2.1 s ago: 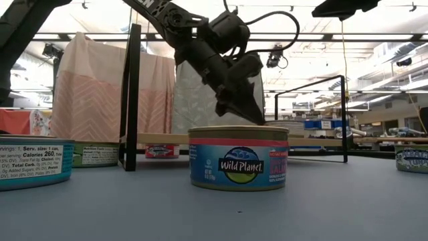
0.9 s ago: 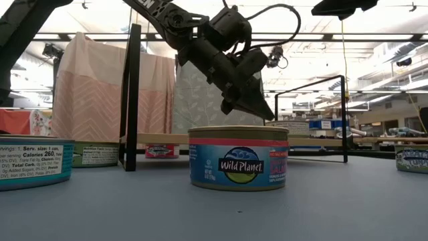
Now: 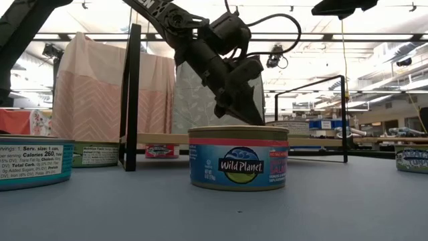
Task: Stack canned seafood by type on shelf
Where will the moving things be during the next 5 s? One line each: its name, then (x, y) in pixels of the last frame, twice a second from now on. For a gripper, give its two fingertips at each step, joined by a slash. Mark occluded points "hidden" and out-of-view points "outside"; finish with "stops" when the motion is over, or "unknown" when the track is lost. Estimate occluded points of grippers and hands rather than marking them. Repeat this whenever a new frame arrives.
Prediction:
green-labelled tuna can: (288, 130) (290, 130) (294, 130) (298, 130) stops
robot's left gripper: (262, 127)/(262, 127) (269, 132)/(269, 132) (283, 125)/(283, 125) (288, 119)/(288, 119) (278, 126)/(278, 126) (211, 14)/(211, 14) (146, 3)/(146, 3) (139, 1)/(139, 1) outside outside outside
robot's right gripper: (314, 11)/(311, 13) (314, 10)/(311, 13) (315, 12)/(312, 14) (315, 12)/(312, 15) (315, 12)/(312, 15) (314, 15)/(311, 17) outside outside outside outside outside

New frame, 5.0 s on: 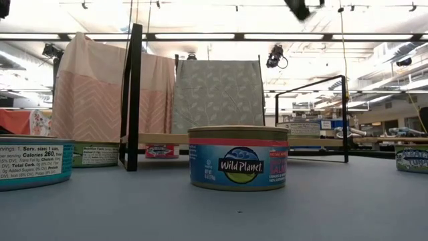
robot's left gripper: outside outside outside outside outside (66, 5)/(66, 5) (49, 23)/(48, 23) (75, 23)/(75, 23) (71, 34)/(71, 34) (63, 56)/(62, 55) (65, 58)/(64, 57)
robot's right gripper: outside outside outside outside outside outside outside outside outside (278, 21)/(277, 22) (273, 85)/(272, 86)

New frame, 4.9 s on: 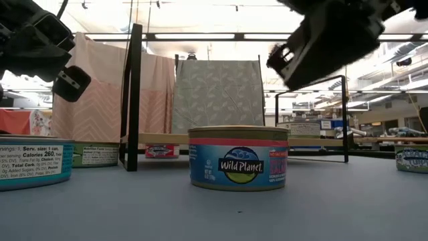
blue and pink Wild Planet salmon can: (239, 158) (239, 158) (239, 158) (243, 155) (265, 141) (300, 136) stops
robot's left gripper: (65, 57)/(64, 57) (65, 58)/(64, 57) (65, 58)/(65, 57) (65, 58)/(65, 57) (65, 58)/(65, 57) (65, 58)/(65, 57) (66, 58)/(65, 57) (64, 57)/(64, 57) (64, 57)/(63, 57) (63, 57)/(62, 56) (55, 55)/(54, 55)
robot's right gripper: (283, 89)/(282, 89) (267, 117)/(266, 117) (269, 122)/(268, 122) (274, 131)/(274, 131) (288, 143)/(288, 143) (313, 157)/(312, 157) (325, 42)/(324, 43) (395, 6)/(380, 19) (318, 19)/(314, 27) outside/(319, 45) (327, 91)/(330, 123)

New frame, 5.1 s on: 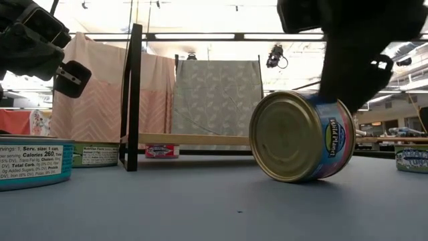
blue and pink Wild Planet salmon can: (302, 136) (281, 137) (278, 136) (275, 136) (272, 136) (272, 110) (273, 91) (277, 106) (264, 111) (258, 114) (257, 123)
robot's right gripper: (314, 104)/(320, 129) (266, 103)/(288, 121) (266, 107)/(284, 120) (270, 113)/(283, 123) (274, 113)/(283, 122) (282, 82)/(282, 86) (280, 86)/(279, 78) (280, 103)/(280, 91) (265, 111)/(265, 98) (265, 120)/(265, 105) (265, 124)/(265, 108)

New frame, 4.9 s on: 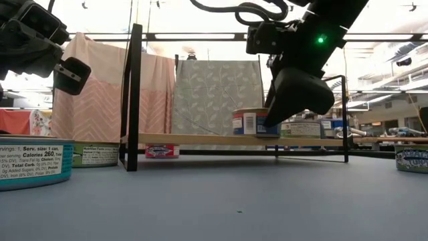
robot's right gripper: (266, 125)/(266, 109) (261, 121)/(262, 106) (256, 111)/(258, 101) (254, 109)/(256, 104) (244, 91)/(245, 90) (243, 91)/(243, 91) (237, 113)/(238, 113) (238, 121)/(238, 121) (241, 122)/(241, 122) (249, 123)/(249, 123) (225, 122)/(225, 122)

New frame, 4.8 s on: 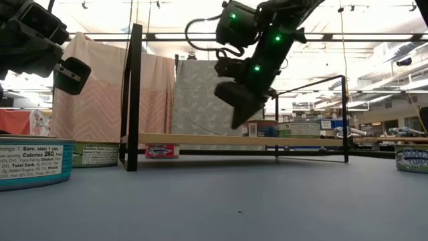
robot's left gripper: (50, 49)/(49, 48) (53, 49)/(52, 49) (53, 49)/(52, 49) (53, 50)/(52, 49) outside outside outside outside outside outside outside
robot's right gripper: (231, 126)/(231, 126) (228, 123)/(228, 123) (239, 128)/(240, 128) (243, 129)/(243, 129) (232, 77)/(232, 77) (298, 6)/(298, 6) (361, 32)/(360, 32) outside outside outside outside

